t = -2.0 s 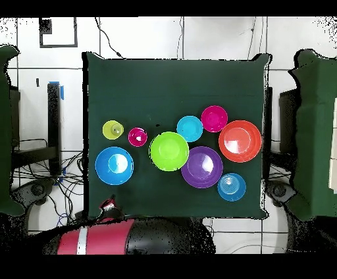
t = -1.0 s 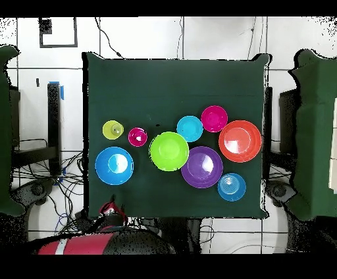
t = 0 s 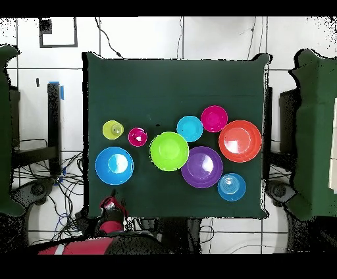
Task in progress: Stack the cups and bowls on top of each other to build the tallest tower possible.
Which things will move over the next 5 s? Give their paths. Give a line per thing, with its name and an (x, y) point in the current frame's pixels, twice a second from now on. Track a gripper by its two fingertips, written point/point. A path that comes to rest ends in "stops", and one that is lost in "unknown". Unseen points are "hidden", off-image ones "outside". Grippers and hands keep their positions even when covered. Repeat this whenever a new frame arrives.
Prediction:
large blue bowl: (114, 166) (114, 166) (114, 166) (114, 166) (114, 166) (114, 166) (114, 166) (114, 165) (113, 164) (113, 164) (113, 159)
gripper: (117, 190)/(123, 196) (116, 185)/(123, 192) (118, 180)/(124, 187) (120, 180)/(125, 187) (123, 181)/(128, 188) (124, 180)/(129, 187) (125, 173)/(130, 180) (127, 167)/(131, 174) (126, 165)/(130, 173) (126, 165)/(130, 172) (126, 164)/(129, 170)

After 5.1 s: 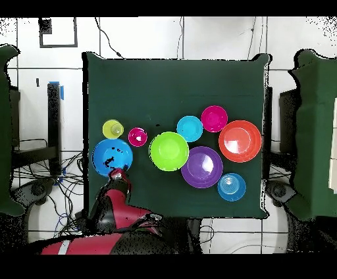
large blue bowl: (113, 158) (114, 156) (114, 157) (110, 158) (106, 158) (107, 156) (108, 155) (107, 154) (107, 151) (110, 149) (112, 150)
yellow-green cup: (113, 129) (117, 107) (117, 105) (108, 107) (98, 111) (98, 111) (106, 108) (108, 107) (104, 108) (99, 110) (100, 110)
small pink cup: (137, 137) (154, 130) (162, 130) stops
gripper: (126, 165)/(129, 169) (127, 168)/(127, 168) (125, 169)/(125, 169) (122, 170)/(122, 170) (118, 171)/(118, 171) (120, 169)/(120, 169) (121, 169)/(121, 169) (120, 167)/(120, 167) (119, 165)/(119, 165) (123, 164)/(123, 164) (125, 165)/(125, 165)

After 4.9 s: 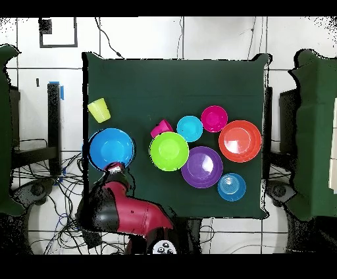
large blue bowl: (111, 149) (115, 150) (120, 148) (122, 143) (124, 143) (129, 145) (133, 142) (139, 139) (144, 140) (148, 141) (148, 138)
gripper: (125, 165)/(125, 165) (130, 165)/(130, 165) (136, 165)/(136, 165) (138, 159)/(138, 159) (142, 157)/(142, 157) (146, 159)/(146, 159) (149, 157)/(149, 157) (155, 154)/(155, 154) (161, 157)/(161, 157) (165, 157)/(165, 157) (165, 154)/(165, 154)

